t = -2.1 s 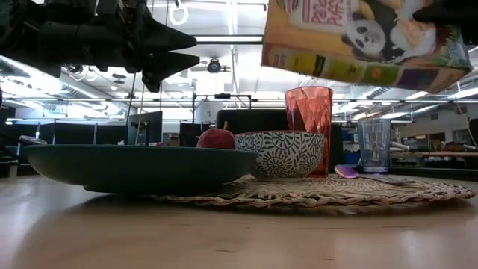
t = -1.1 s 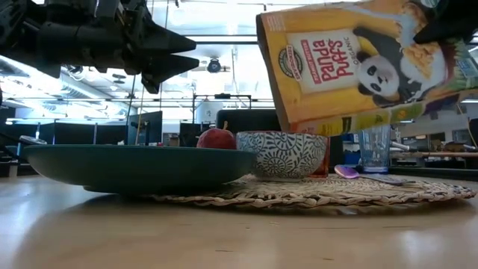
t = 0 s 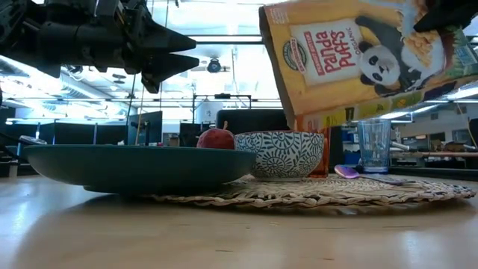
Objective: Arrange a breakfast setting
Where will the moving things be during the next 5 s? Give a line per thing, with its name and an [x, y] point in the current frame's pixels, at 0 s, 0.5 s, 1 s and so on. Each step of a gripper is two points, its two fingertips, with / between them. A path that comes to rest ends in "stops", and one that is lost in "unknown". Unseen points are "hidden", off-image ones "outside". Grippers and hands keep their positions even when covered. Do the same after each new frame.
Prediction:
yellow Panda Puffs cereal box: [373, 57] [368, 58] [363, 59] [361, 60] [356, 62] [344, 61] [348, 62] [352, 63] [349, 55] [361, 32] [383, 9]
robot's left gripper: [198, 60]/[194, 43] [198, 61]/[194, 44] [198, 61]/[194, 44] [198, 59]/[195, 42] [198, 57]/[195, 40] [198, 57]/[194, 39] [198, 55]/[194, 37] [199, 52]/[194, 34] [198, 49]/[194, 31] [197, 26]/[189, 4] outside
robot's right gripper: [418, 29]/[397, 50] [415, 30]/[394, 51] [409, 30]/[389, 51] [410, 25]/[390, 46] [404, 24]/[384, 44] [400, 27]/[378, 48] [421, 23]/[397, 46] [413, 33]/[393, 51] [397, 26]/[379, 44] [417, 3]/[391, 26] outside/[412, 18]

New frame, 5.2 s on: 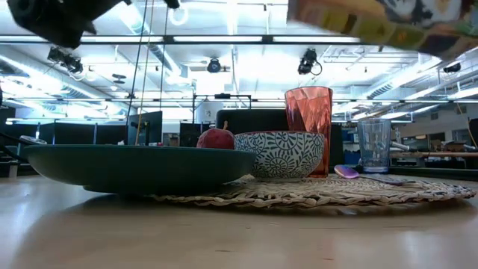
yellow Panda Puffs cereal box: [392, 0] hidden [355, 0] hidden hidden hidden hidden [143, 91] [127, 105] [111, 119] [111, 120]
robot's left gripper: outside outside outside outside outside outside outside [143, 90]/[148, 91] [108, 120]/[115, 122] [96, 120]/[118, 123] [91, 123]/[114, 123]
robot's right gripper: outside/[418, 3] outside outside outside outside outside outside outside/[315, 4] outside/[314, 10] outside outside/[320, 0]

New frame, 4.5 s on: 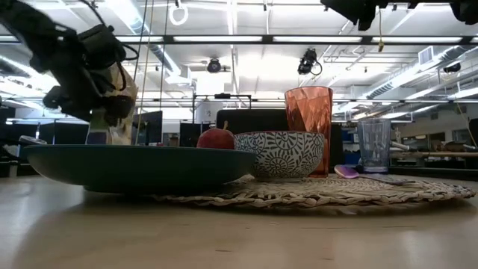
robot's left gripper: [96, 120]/[118, 123] [91, 123]/[114, 123] [125, 102]/[137, 91] [142, 30]/[133, 15] [130, 24]/[130, 24] [120, 38]/[120, 38] [117, 45]/[117, 44] [116, 55]/[116, 55] [114, 58]/[113, 57] [113, 53]/[112, 52] [113, 50]/[113, 49]
robot's right gripper: outside outside/[320, 0] outside/[316, 5] [327, 8]/[323, 22] [340, 19]/[339, 20] [351, 38]/[351, 39] [375, 33]/[375, 34] [367, 75]/[367, 75] [372, 83]/[370, 84] [372, 82]/[370, 83] [373, 71]/[372, 73]

